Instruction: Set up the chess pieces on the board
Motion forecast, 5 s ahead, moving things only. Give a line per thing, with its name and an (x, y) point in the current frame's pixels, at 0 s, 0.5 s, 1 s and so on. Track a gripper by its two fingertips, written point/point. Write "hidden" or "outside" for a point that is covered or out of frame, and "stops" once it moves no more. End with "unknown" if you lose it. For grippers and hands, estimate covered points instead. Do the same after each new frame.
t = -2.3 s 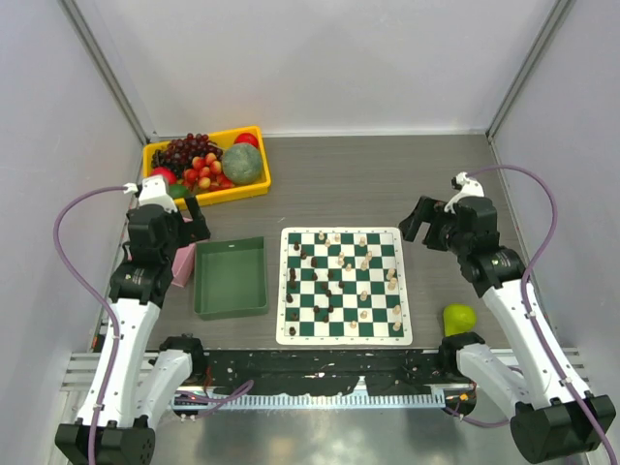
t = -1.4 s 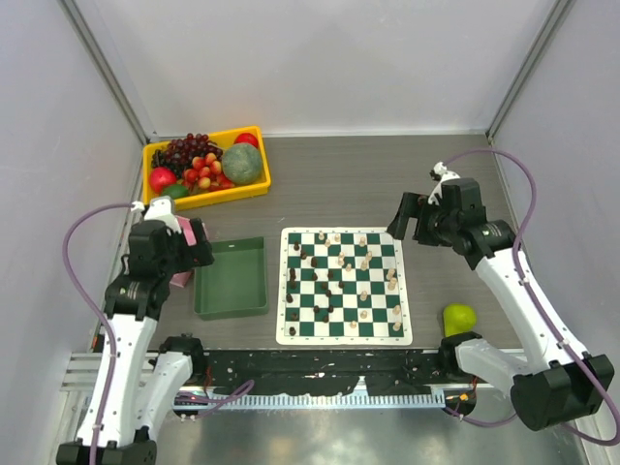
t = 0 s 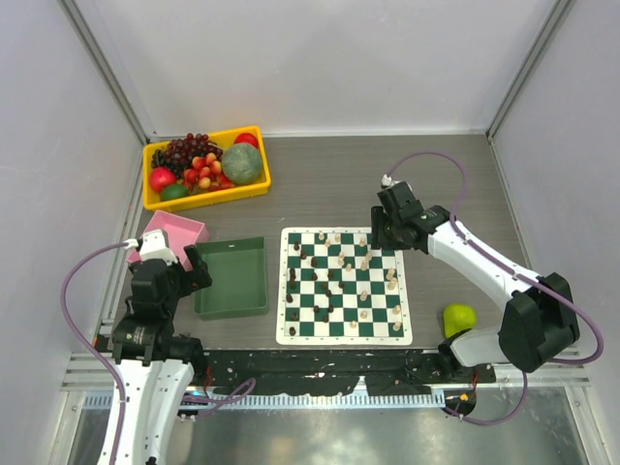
white chess knight: (369, 256) (369, 256) (369, 256) (369, 256) (369, 256) (369, 256) (369, 256) (372, 253) (382, 245) (387, 245) (389, 247)
robot's right gripper: (373, 245)/(388, 245) (369, 247)/(387, 247) (367, 246)/(387, 247) (371, 248)/(390, 248) (373, 250)/(388, 250) (366, 254)/(380, 255) (365, 253)/(375, 253) (368, 251)/(372, 251) (383, 241)/(386, 241) (387, 241)/(391, 241) (388, 244)/(392, 244)

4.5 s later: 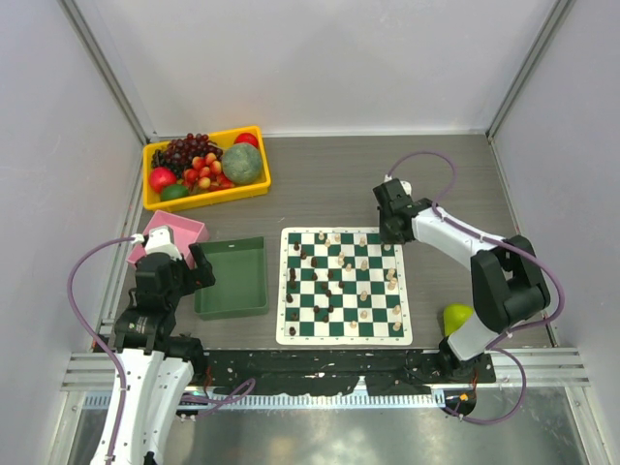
robot's right gripper: (387, 241)/(391, 241) (388, 243)/(392, 244) (390, 246)/(393, 246) (391, 245)/(394, 246) (390, 239)/(394, 240) (387, 242)/(393, 243) (384, 235)/(400, 237) (355, 232)/(372, 231) (357, 244)/(372, 242) (361, 241)/(365, 240) (375, 231)/(379, 231)

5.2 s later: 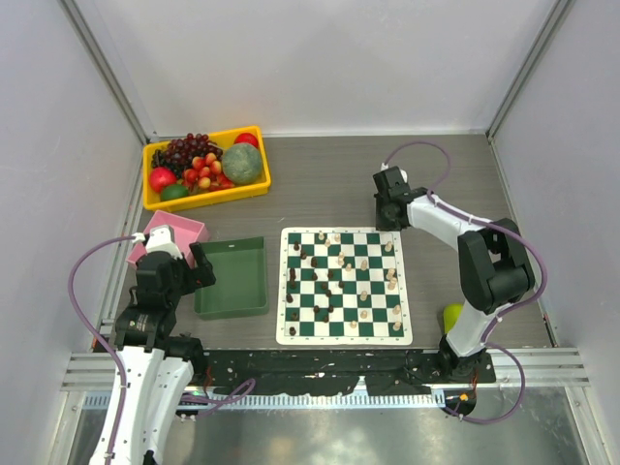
white chess bishop: (364, 264) (364, 264) (364, 264) (364, 264) (364, 264) (364, 264) (364, 264) (364, 264) (373, 261) (382, 258) (388, 257)
robot's right gripper: (381, 229)/(386, 229) (384, 235)/(388, 235) (384, 234)/(391, 234) (380, 220)/(400, 220) (370, 250)/(390, 251) (364, 261)/(380, 260) (360, 260)/(371, 260) (360, 261)/(368, 261) (363, 261)/(367, 260) (380, 246)/(385, 246) (388, 253)/(392, 253)

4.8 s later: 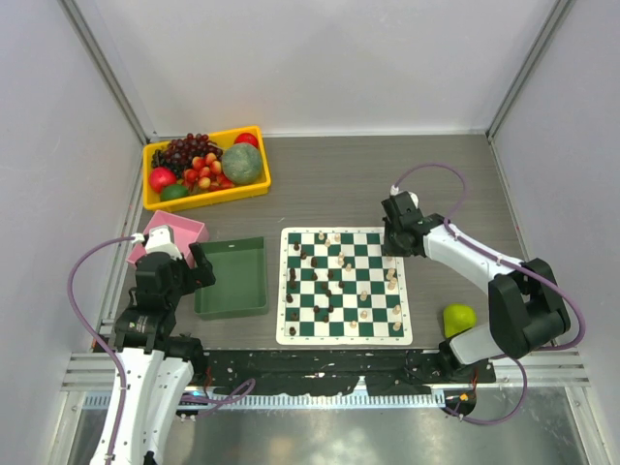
robot's right gripper: (388, 252)/(392, 252) (390, 257)/(394, 257) (388, 255)/(392, 255) (385, 256)/(397, 256) (380, 247)/(398, 247) (369, 285)/(388, 283) (359, 295)/(373, 292) (363, 294)/(367, 293) (374, 287)/(379, 287) (391, 294)/(395, 294) (393, 298)/(398, 298)

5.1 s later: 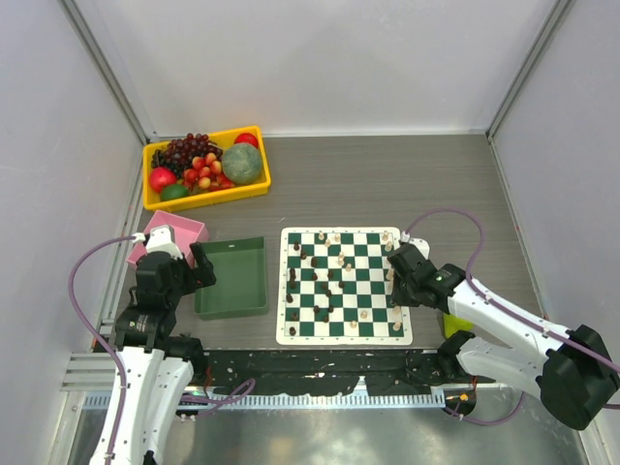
robot's right gripper: (393, 298)/(398, 299) (393, 298)/(398, 298) (390, 297)/(405, 298) (392, 304)/(407, 305) (398, 306)/(401, 307) (397, 308)/(400, 308) (396, 310)/(399, 310) (392, 306)/(403, 306) (372, 267)/(388, 267) (334, 228)/(347, 226) (333, 234)/(343, 232)

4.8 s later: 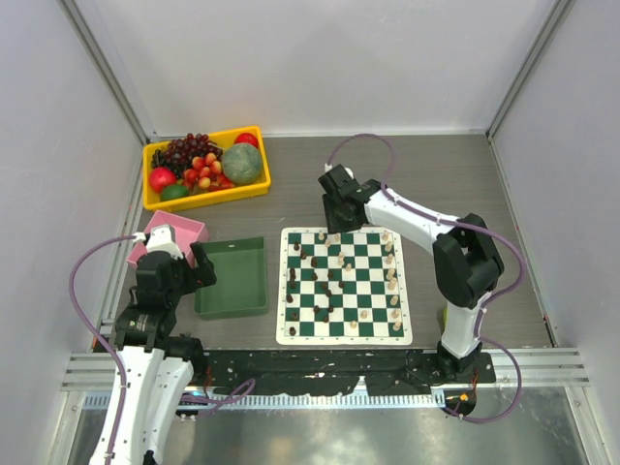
white chess pawn: (337, 237) (337, 237) (337, 237) (337, 237) (337, 237) (337, 237) (337, 237) (359, 235) (370, 233) stops
robot's right gripper: (332, 232)/(344, 230) (333, 234)/(342, 232) (333, 233)/(341, 231) (333, 234)/(340, 232) (333, 234)/(340, 232) (334, 235)/(341, 233) (335, 235)/(339, 234) (357, 227)/(361, 227) (369, 230)/(373, 230) stops

